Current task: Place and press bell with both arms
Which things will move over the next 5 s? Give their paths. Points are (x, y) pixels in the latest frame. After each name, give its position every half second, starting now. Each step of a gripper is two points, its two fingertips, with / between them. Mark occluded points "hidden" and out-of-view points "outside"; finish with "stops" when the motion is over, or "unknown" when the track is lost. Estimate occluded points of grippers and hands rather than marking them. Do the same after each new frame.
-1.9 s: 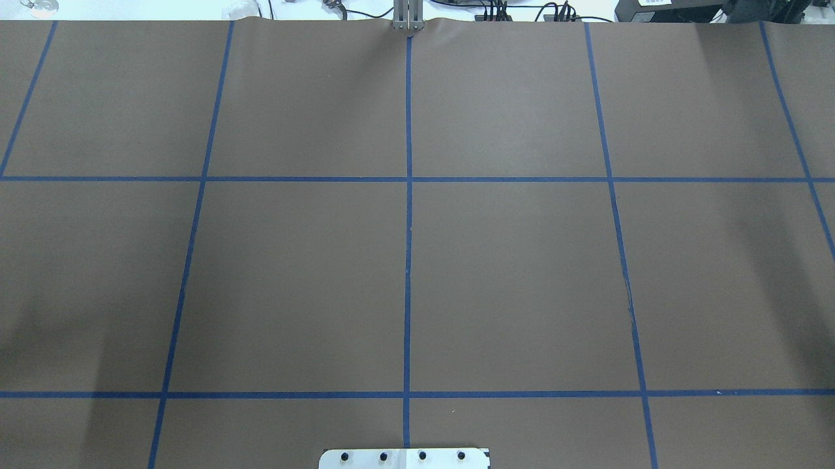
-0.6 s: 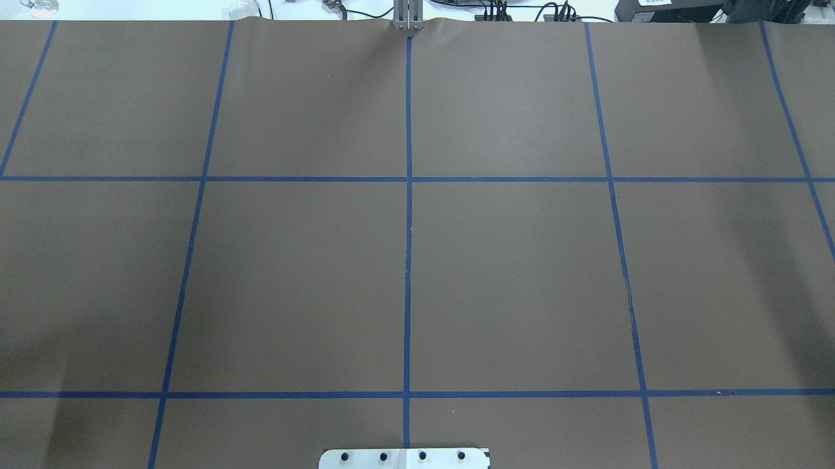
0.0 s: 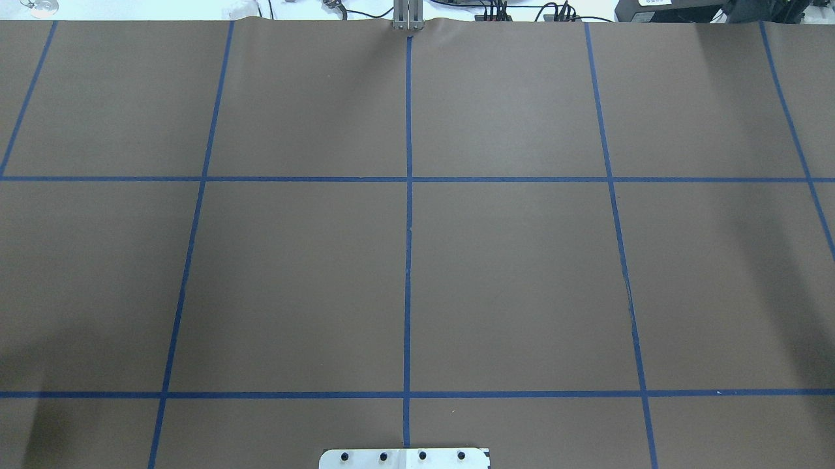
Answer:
light blue bell: hidden hidden hidden hidden hidden hidden hidden hidden (207, 106) (262, 128) (351, 163)
robot's left gripper: outside outside outside outside outside outside outside outside/(6, 91) (143, 103)/(180, 94) (248, 123)/(282, 119) (339, 159)/(371, 161)

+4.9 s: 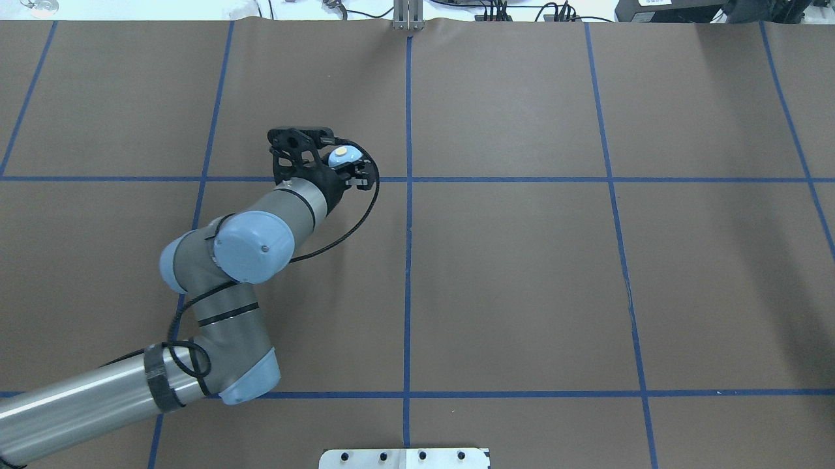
light blue bell: (346, 162) (386, 176) (406, 186) (419, 195) (421, 202) (421, 207) stops
robot's left gripper: (330, 155)/(363, 156) (379, 167)/(410, 174) (401, 172)/(431, 181) (409, 180)/(439, 189) (410, 184)/(440, 194) (410, 189)/(440, 198) (408, 191)/(445, 203) (415, 174)/(459, 187) (387, 124)/(432, 135) (292, 80)/(335, 95) (174, 81)/(216, 98)
robot's right gripper: outside outside outside outside outside outside outside outside outside (775, 120)/(825, 127) (632, 132)/(683, 138)

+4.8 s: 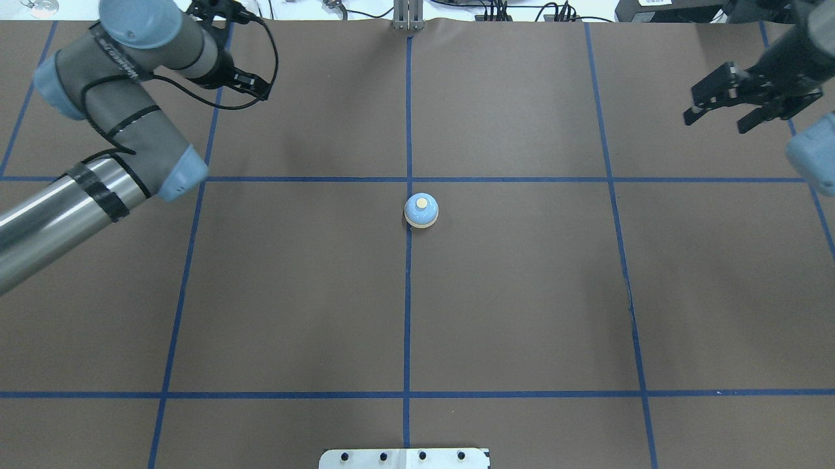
robot's left gripper: (221, 79)/(264, 95) (112, 81)/(155, 100) (59, 83)/(101, 106) (42, 90)/(85, 113) (38, 92)/(80, 115) (37, 92)/(80, 116) (37, 93)/(80, 116) (37, 94)/(80, 117) (36, 93)/(79, 116) outside/(29, 107) outside
robot's right gripper: (687, 122)/(737, 129) (571, 146)/(623, 151) (502, 167)/(534, 172) (462, 187)/(462, 187) (434, 200)/(434, 200) (421, 200)/(421, 200) (422, 203)/(422, 203) (424, 209)/(424, 209) (426, 179)/(436, 180) (512, 167)/(557, 167) (643, 175)/(696, 169)

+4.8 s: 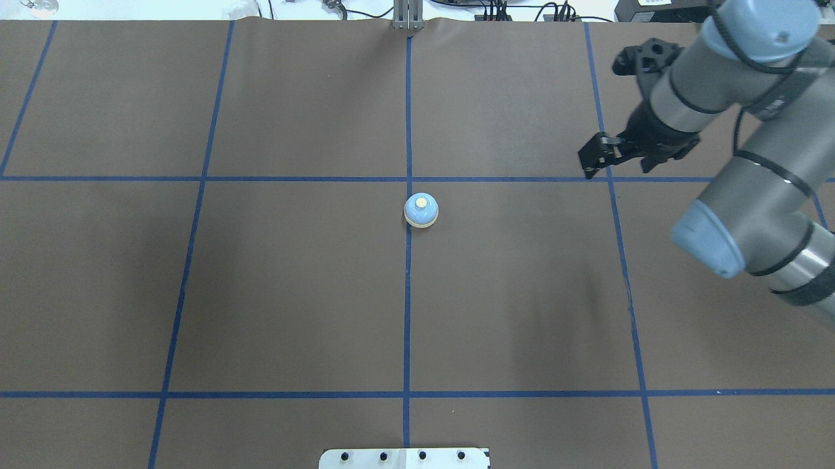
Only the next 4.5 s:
robot's right gripper: (583, 173)/(635, 168) (748, 177)/(799, 166) outside outside outside outside stops

